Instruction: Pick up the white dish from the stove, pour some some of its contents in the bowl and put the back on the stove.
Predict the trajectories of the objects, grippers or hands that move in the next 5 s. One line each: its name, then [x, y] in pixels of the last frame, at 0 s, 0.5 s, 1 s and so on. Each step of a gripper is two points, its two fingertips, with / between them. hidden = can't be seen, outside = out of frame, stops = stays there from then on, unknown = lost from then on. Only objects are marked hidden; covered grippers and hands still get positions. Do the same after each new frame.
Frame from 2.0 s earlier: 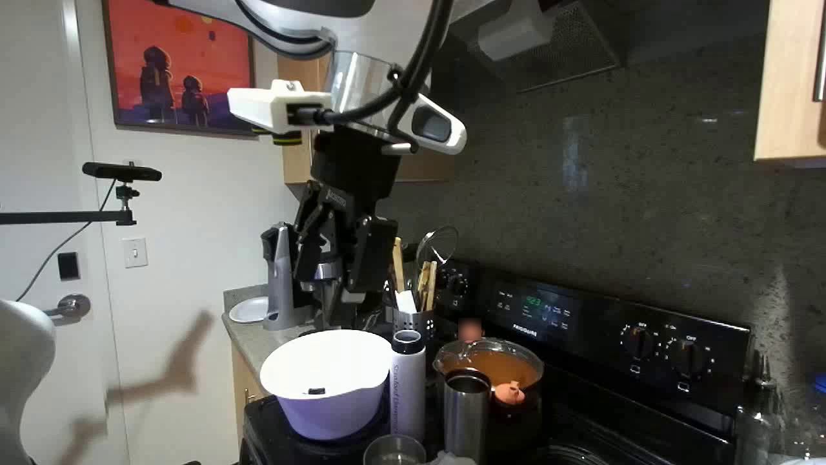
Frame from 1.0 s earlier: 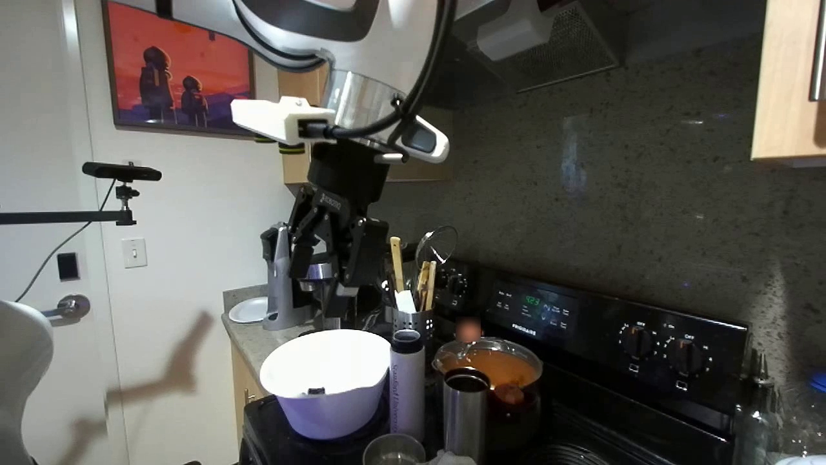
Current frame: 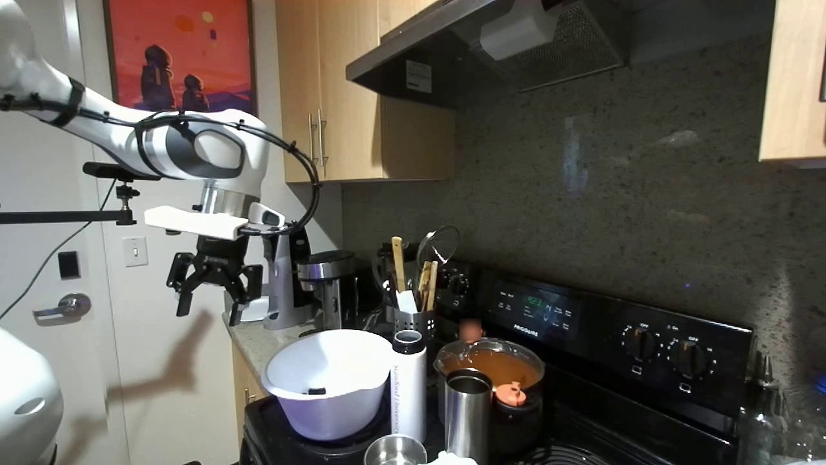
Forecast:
white plastic dish: [328, 382] [328, 382] [328, 382] [324, 383] [314, 384] [304, 386] [289, 384] [281, 370] [271, 368] [274, 372] [284, 380]
gripper: [235, 323]/[187, 314] [246, 347]/[200, 346] [271, 353]/[228, 355] [287, 376]/[249, 381] [278, 388]/[263, 389] [257, 374]/[253, 374] [236, 364]/[232, 364] [229, 344]/[225, 344] [220, 332]/[216, 331] [223, 325]/[219, 324] [241, 323]/[238, 322]

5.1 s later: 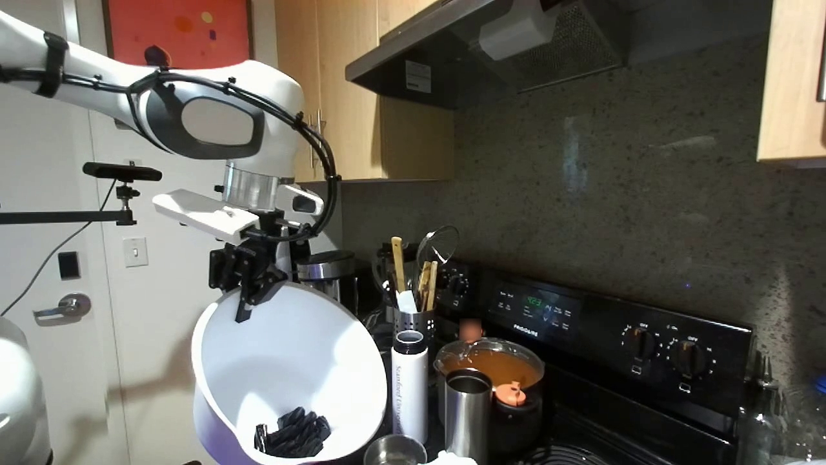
white plastic dish: [287, 382] [306, 375] [318, 385] [340, 391] [376, 390] [391, 393] [381, 393] [381, 397] [378, 403] [379, 405] [387, 404]
gripper: [245, 320]/[241, 318] [268, 307]/[264, 305] [284, 315]/[281, 313] [309, 318]/[306, 315] [350, 313]/[347, 310] [369, 321]/[367, 317] [365, 318]/[363, 314] [371, 322]/[369, 317] [369, 327]/[367, 322] [370, 332]/[367, 327] [377, 329]/[375, 324]

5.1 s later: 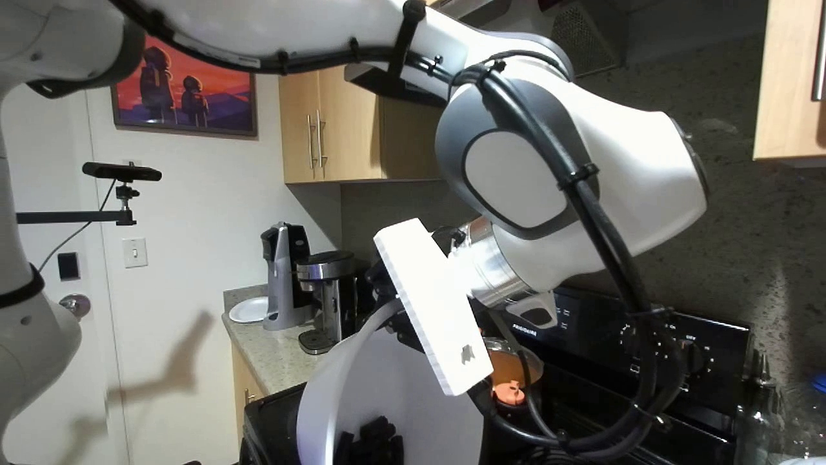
white plastic dish: [388, 404] [374, 402] [360, 400] [351, 398] [367, 398] [382, 399] [395, 403] [409, 407] [413, 403] [405, 391] [399, 384]
gripper: [378, 328]/[375, 322] [367, 326]/[365, 321] [350, 324]/[348, 318] [349, 313]/[347, 308] [361, 311]/[359, 306] [377, 314]/[375, 309] [397, 332]/[395, 326] [412, 334]/[410, 329] [413, 320]/[411, 315] [406, 306]/[404, 301] [405, 301]/[403, 296]

